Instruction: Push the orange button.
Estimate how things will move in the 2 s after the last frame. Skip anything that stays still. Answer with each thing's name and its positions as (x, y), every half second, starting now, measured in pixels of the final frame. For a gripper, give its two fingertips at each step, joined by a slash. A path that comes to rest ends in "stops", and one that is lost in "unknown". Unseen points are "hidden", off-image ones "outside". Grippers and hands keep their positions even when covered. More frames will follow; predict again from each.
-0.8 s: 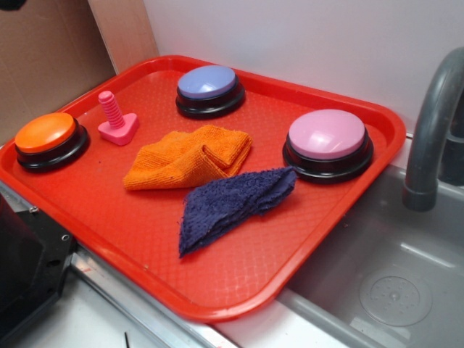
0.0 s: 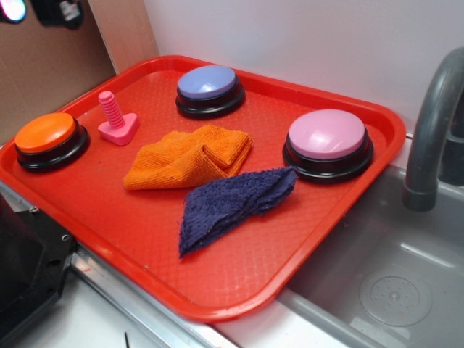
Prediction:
robot's right gripper: (18, 22)/(66, 26) outside/(53, 48) (6, 109)/(56, 87) (19, 125)/(71, 109) (27, 129)/(78, 115)

